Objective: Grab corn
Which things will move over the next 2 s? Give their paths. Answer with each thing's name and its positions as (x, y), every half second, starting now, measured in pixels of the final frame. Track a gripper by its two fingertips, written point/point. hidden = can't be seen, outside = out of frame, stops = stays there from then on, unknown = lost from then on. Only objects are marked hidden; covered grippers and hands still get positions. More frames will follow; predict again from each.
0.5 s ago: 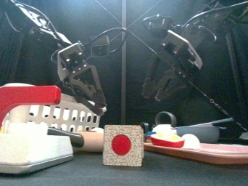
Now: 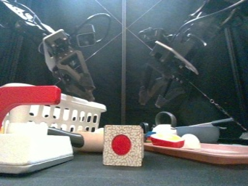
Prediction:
left gripper: (93, 90)/(92, 101) (77, 63)/(82, 81) (74, 69)/(78, 86) stops
right gripper: (142, 104)/(158, 107) (121, 125)/(143, 128) (110, 137)/(138, 140) (119, 145)/(139, 146) (122, 145)/(139, 146)

